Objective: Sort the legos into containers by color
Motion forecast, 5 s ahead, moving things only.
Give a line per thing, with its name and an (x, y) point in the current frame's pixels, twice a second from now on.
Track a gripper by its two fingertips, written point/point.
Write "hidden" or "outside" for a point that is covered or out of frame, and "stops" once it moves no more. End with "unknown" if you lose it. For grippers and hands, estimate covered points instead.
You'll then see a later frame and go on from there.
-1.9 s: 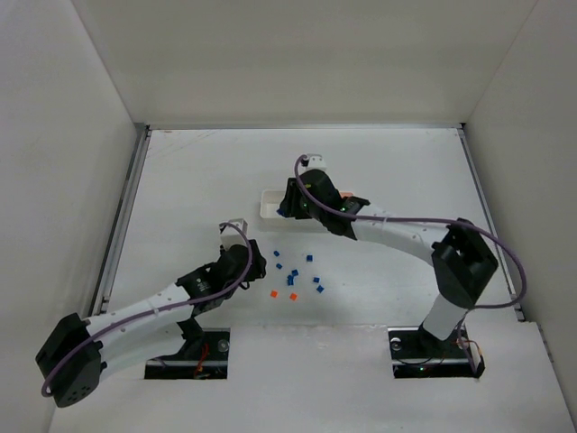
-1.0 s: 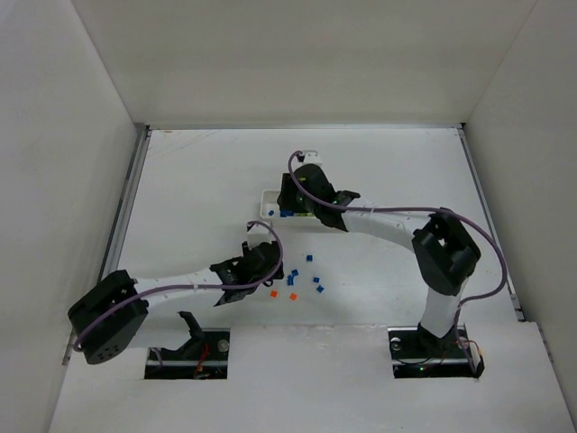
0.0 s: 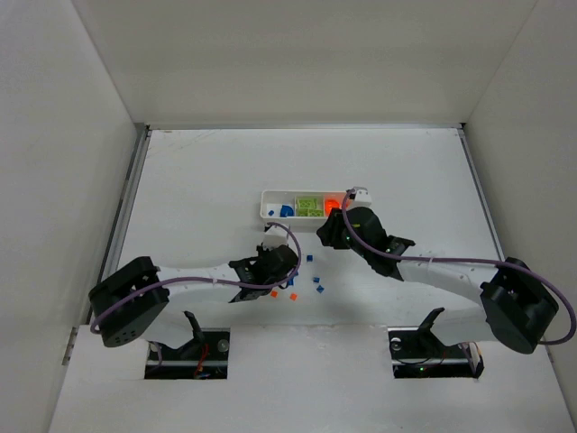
small blue lego: (309, 258) (309, 258) hidden hidden hidden hidden hidden (283, 214) (283, 214) hidden hidden
robot's left gripper: (278, 262)/(284, 263) (280, 207)/(286, 206) (273, 202)/(285, 201) (256, 223)/(269, 222) (248, 248)/(262, 246) (251, 253)/(264, 251) (262, 255)/(275, 255) (271, 251)/(282, 251) (275, 251)/(281, 252) (275, 245)/(281, 246) (276, 207)/(282, 206)
robot's right gripper: (318, 231)/(328, 231) (316, 252)/(325, 251) (306, 257)/(317, 255) (305, 258)/(311, 257) (304, 252)/(307, 251) (278, 206)/(284, 206) (284, 208)/(297, 206) (299, 230)/(311, 229) (303, 230)/(316, 229) (306, 233)/(319, 232) (314, 254)/(322, 253)

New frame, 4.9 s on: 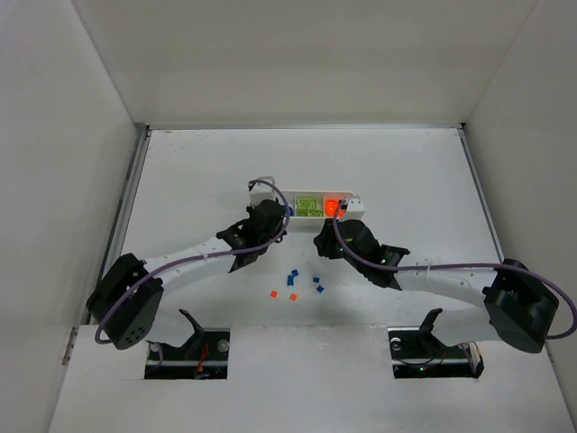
small blue lego: (290, 282) (290, 282) hidden hidden hidden hidden (284, 211) (284, 211) (284, 211) (284, 211) hidden
robot's left gripper: (275, 219)/(280, 218) (274, 204)/(282, 203) (270, 201)/(283, 200) (250, 232)/(263, 231) (242, 251)/(255, 249) (258, 265)/(273, 266) (274, 272)/(288, 276) (287, 271)/(295, 274) (287, 273)/(292, 275) (279, 228)/(284, 229) (273, 207)/(283, 206)
robot's right gripper: (315, 239)/(324, 239) (302, 289)/(311, 284) (287, 287)/(299, 281) (285, 281)/(291, 279) (287, 266)/(291, 265) (281, 207)/(286, 207) (277, 202)/(290, 201) (288, 209)/(300, 208) (296, 214)/(308, 214) (312, 224)/(321, 224) (293, 273)/(307, 268)

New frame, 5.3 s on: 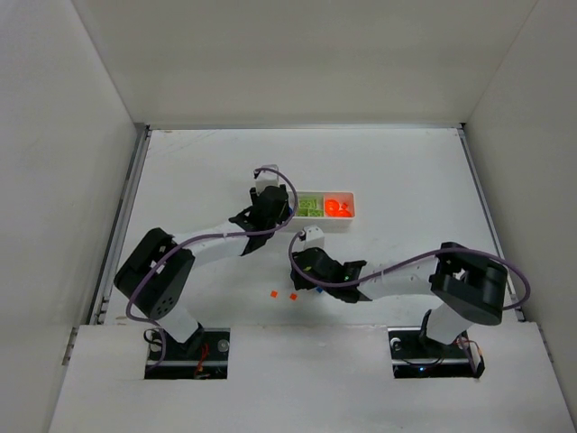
small blue lego: hidden hidden (316, 280) (316, 280) (316, 280) hidden hidden hidden hidden hidden (288, 213)
robot's left gripper: (271, 205)/(284, 204) (248, 211)/(262, 208) (241, 238)/(253, 236) (267, 264)/(280, 266) (297, 282)/(310, 288) (311, 279)/(325, 284) (314, 276)/(324, 279) (316, 274)/(321, 276) (287, 221)/(293, 221) (277, 206)/(287, 205) (273, 202)/(286, 201)
robot's right gripper: (292, 275)/(304, 270) (292, 270)/(298, 268) (294, 263)/(298, 262) (285, 204)/(288, 203) (277, 204)/(291, 202) (292, 207)/(305, 205) (317, 216)/(330, 215) (326, 222)/(338, 222) (328, 244)/(338, 243) (316, 288)/(329, 282) (314, 292)/(325, 286)

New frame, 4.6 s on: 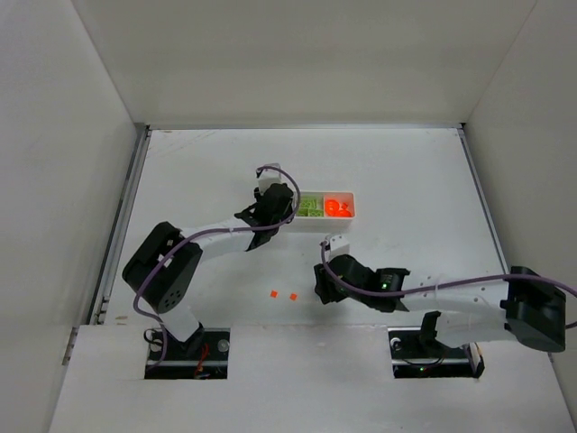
robot's left gripper: (276, 206)/(287, 204) (272, 203)/(285, 202) (255, 222)/(269, 221) (247, 250)/(260, 249) (263, 277)/(274, 278) (266, 290)/(277, 292) (273, 291)/(282, 294) (273, 290)/(279, 292) (273, 277)/(278, 278) (309, 217)/(314, 217) (333, 206)/(342, 207)
robot's right gripper: (316, 289)/(329, 283) (313, 292)/(324, 286) (316, 290)/(322, 287) (305, 271)/(310, 269) (284, 216)/(288, 215) (276, 206)/(291, 202) (287, 211)/(302, 208) (297, 221)/(312, 218) (309, 245)/(323, 241) (332, 261)/(343, 261) (335, 267)/(347, 268)

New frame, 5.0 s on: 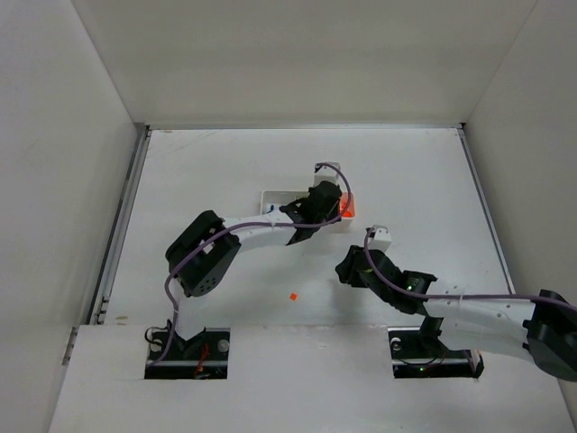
small orange lego: (293, 296) (293, 296) (293, 296) hidden hidden hidden hidden hidden (336, 211) stops
robot's left gripper: (334, 206)/(339, 207) (315, 197)/(330, 198) (263, 220)/(278, 218) (232, 238)/(247, 234) (225, 239)/(239, 234) (225, 239)/(240, 235) (231, 245)/(246, 241) (230, 248)/(246, 244) (228, 246)/(247, 241) (220, 238)/(250, 230) (215, 243)/(246, 233)
robot's right gripper: (336, 267)/(347, 268) (323, 283)/(335, 280) (295, 297)/(305, 289) (285, 299)/(291, 293) (287, 302)/(292, 297) (289, 292)/(293, 289) (324, 216)/(329, 215) (332, 205)/(347, 204) (354, 187)/(384, 192) (389, 196)/(421, 206) (403, 200)/(435, 212)

